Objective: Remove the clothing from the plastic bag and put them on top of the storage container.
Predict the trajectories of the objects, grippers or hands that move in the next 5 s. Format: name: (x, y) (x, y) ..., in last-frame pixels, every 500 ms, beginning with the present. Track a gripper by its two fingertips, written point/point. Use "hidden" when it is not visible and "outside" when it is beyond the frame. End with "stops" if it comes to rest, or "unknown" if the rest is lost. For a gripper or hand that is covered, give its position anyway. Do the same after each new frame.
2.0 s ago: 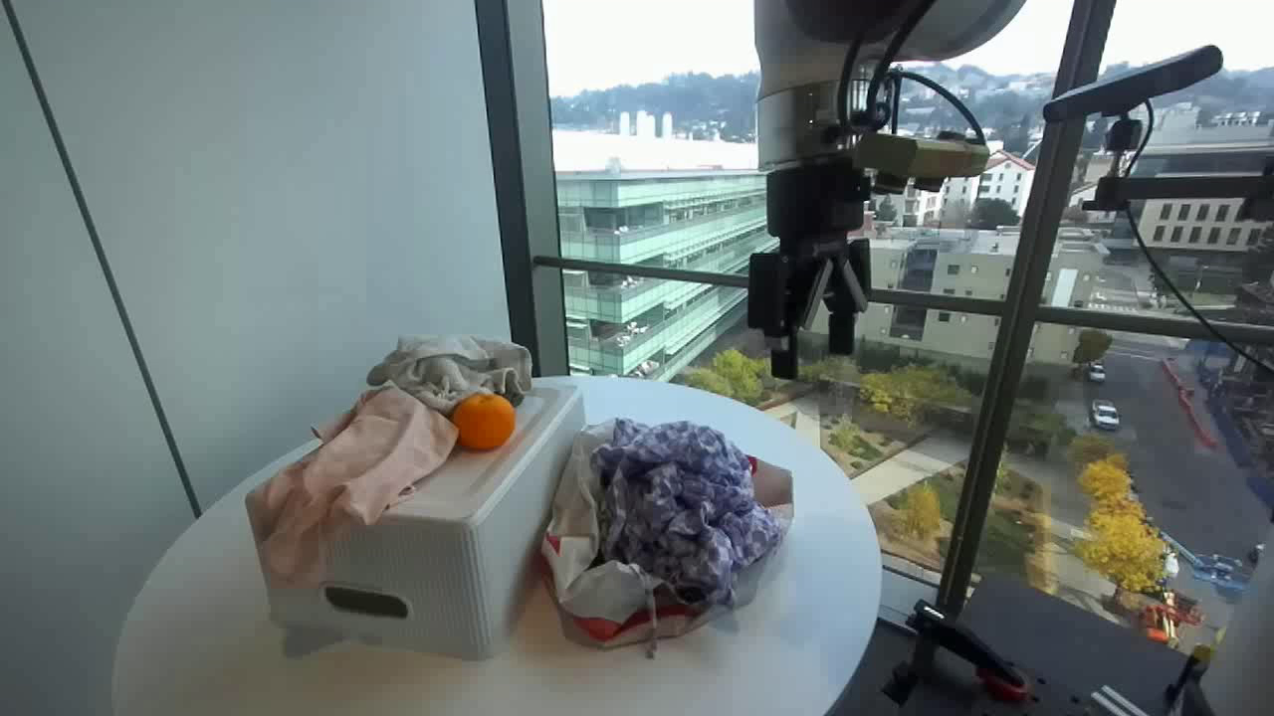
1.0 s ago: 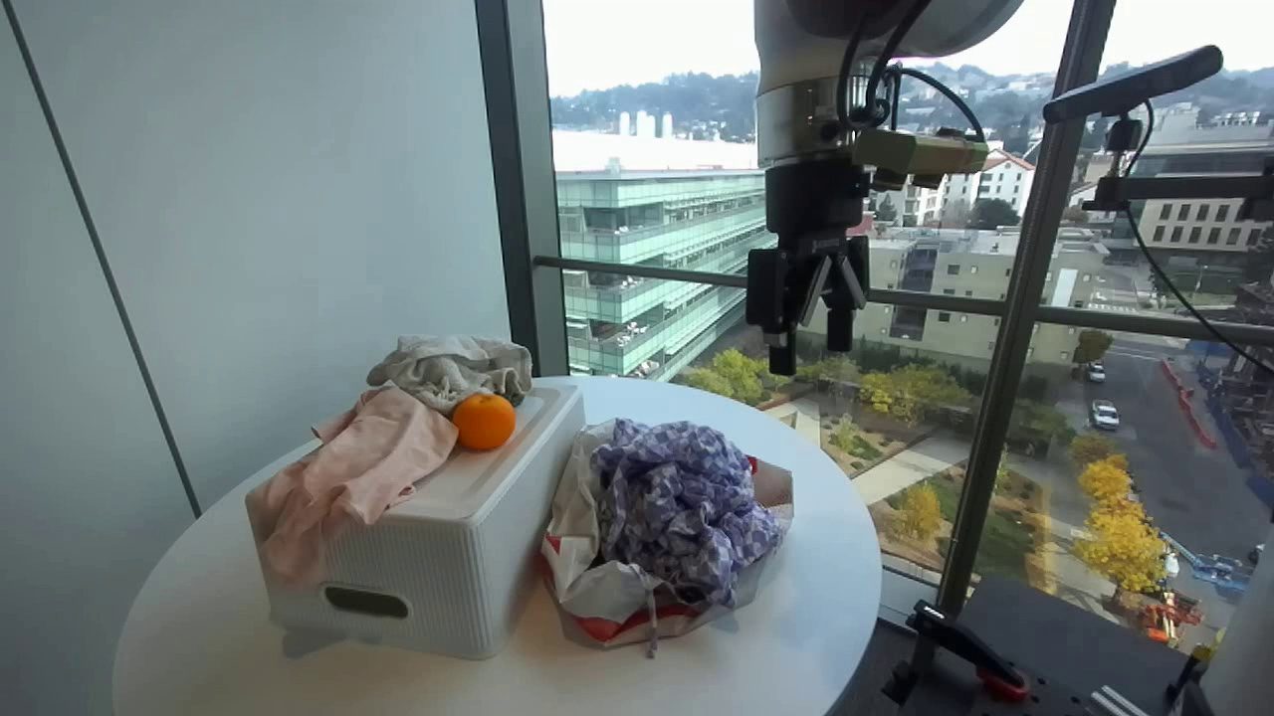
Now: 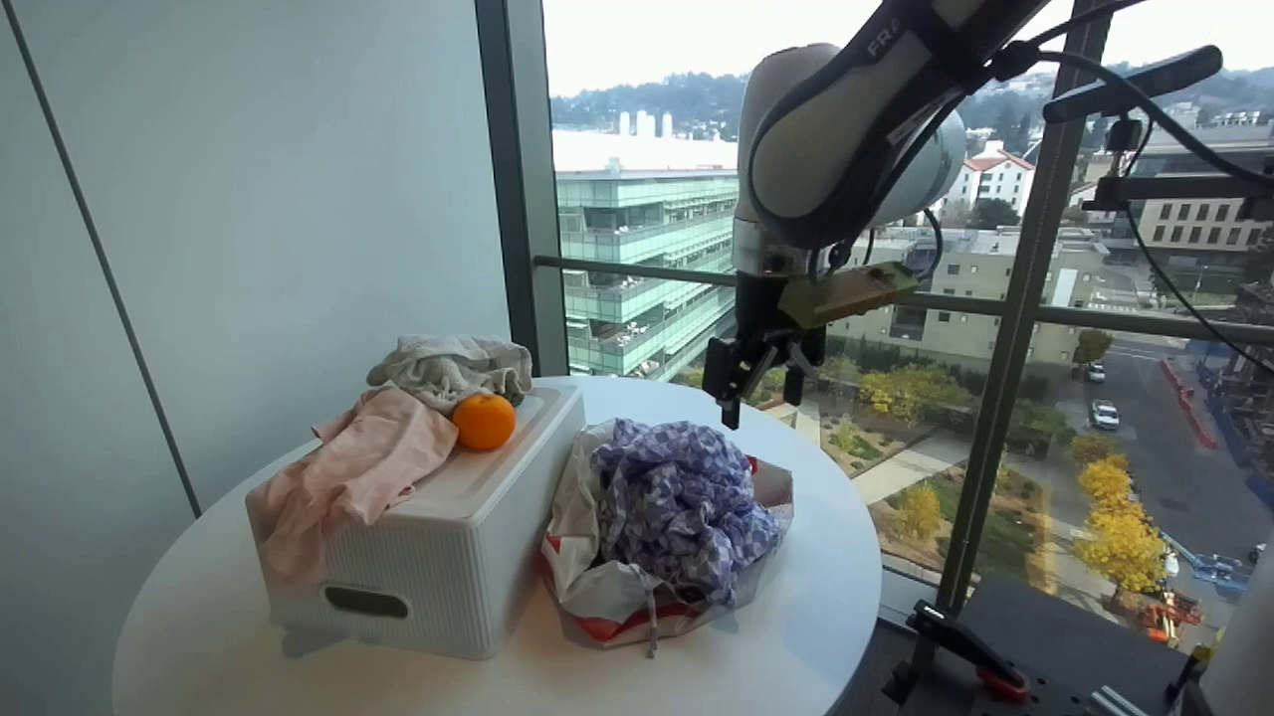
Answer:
purple checkered garment: (683, 509) (683, 509) (683, 510) (683, 509) (684, 503) (685, 497) (677, 439) (646, 340) (557, 264) (482, 270) (452, 329)
gripper: (792, 401)/(736, 424) (742, 438)/(684, 454) (721, 464)/(667, 488) (728, 480)/(696, 501) (722, 486)/(717, 489) (706, 433)/(705, 434) (687, 335)/(686, 336) (657, 206)/(655, 207) (579, 107)/(577, 107) (447, 90)/(445, 90) (433, 257)/(431, 257)

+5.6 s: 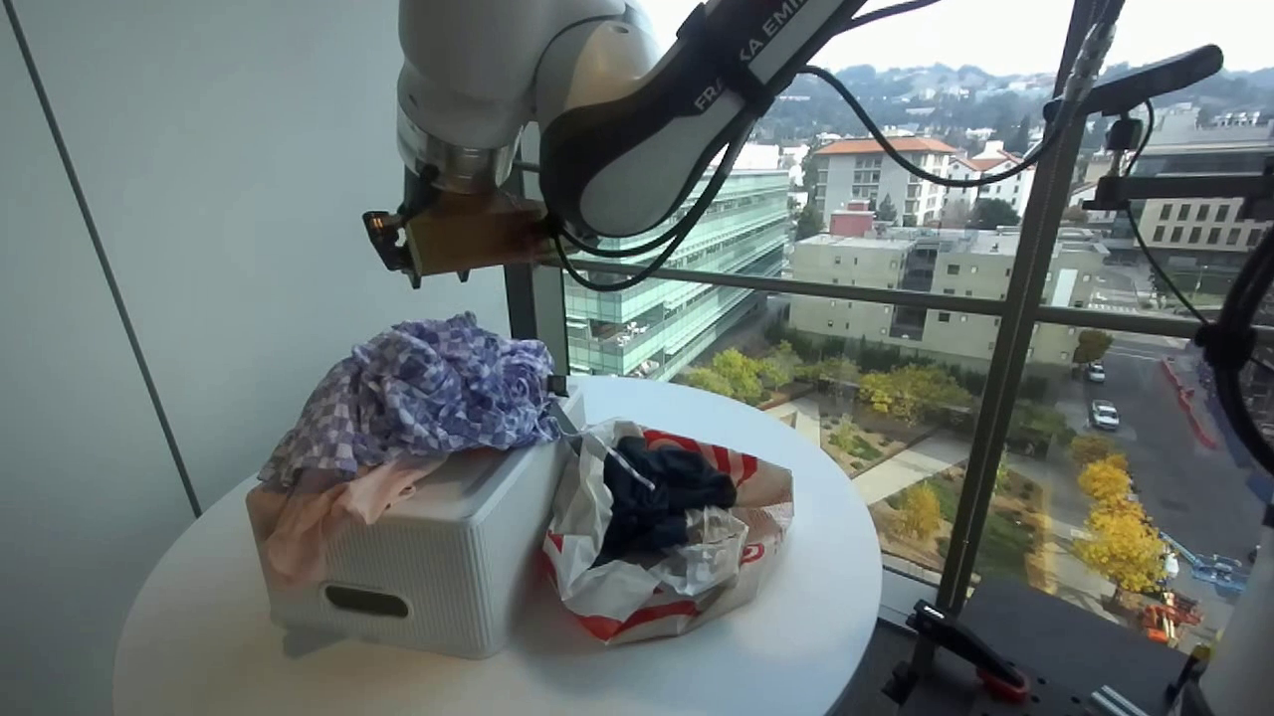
dark navy garment: (659, 501) (659, 501) (659, 501) (659, 502) (659, 503) (662, 500) (664, 486) (660, 458) (637, 400) (581, 299) (488, 176)
white and red plastic bag: (663, 535) (663, 535) (663, 535) (663, 535) (663, 535) (665, 532) (671, 524) (675, 517) stops
gripper: (461, 272)/(417, 280) (613, 291)/(548, 310) (711, 420)/(658, 449) (717, 479)/(675, 514) (700, 455)/(665, 490) (684, 461)/(655, 494) (669, 450)/(658, 462) (656, 406)/(652, 410) (607, 302)/(602, 307) (516, 163)/(510, 168) outside

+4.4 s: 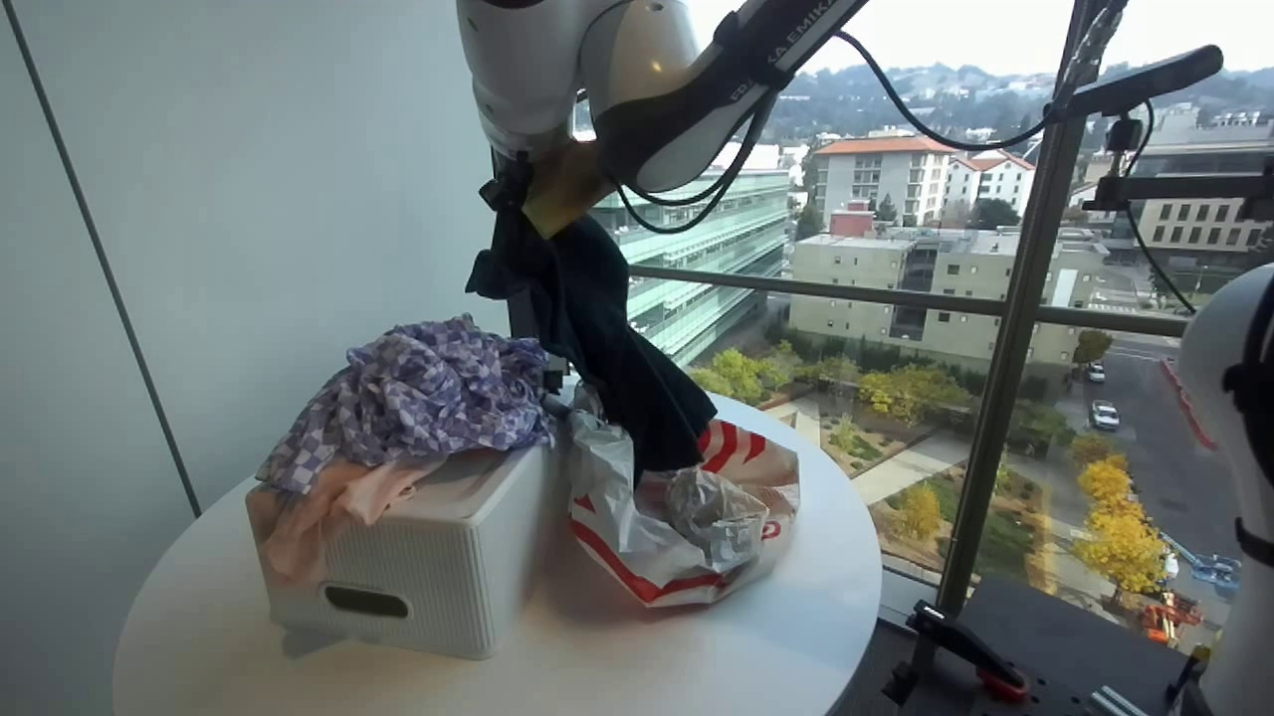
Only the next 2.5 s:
dark navy garment: (599, 324) (507, 200) (426, 177) (378, 298) (380, 410) (408, 387)
gripper: (536, 197)/(529, 202) (471, 7)/(462, 12) (412, 2)/(399, 5) (392, 204)/(378, 207) (427, 328)/(396, 340) (515, 288)/(451, 313)

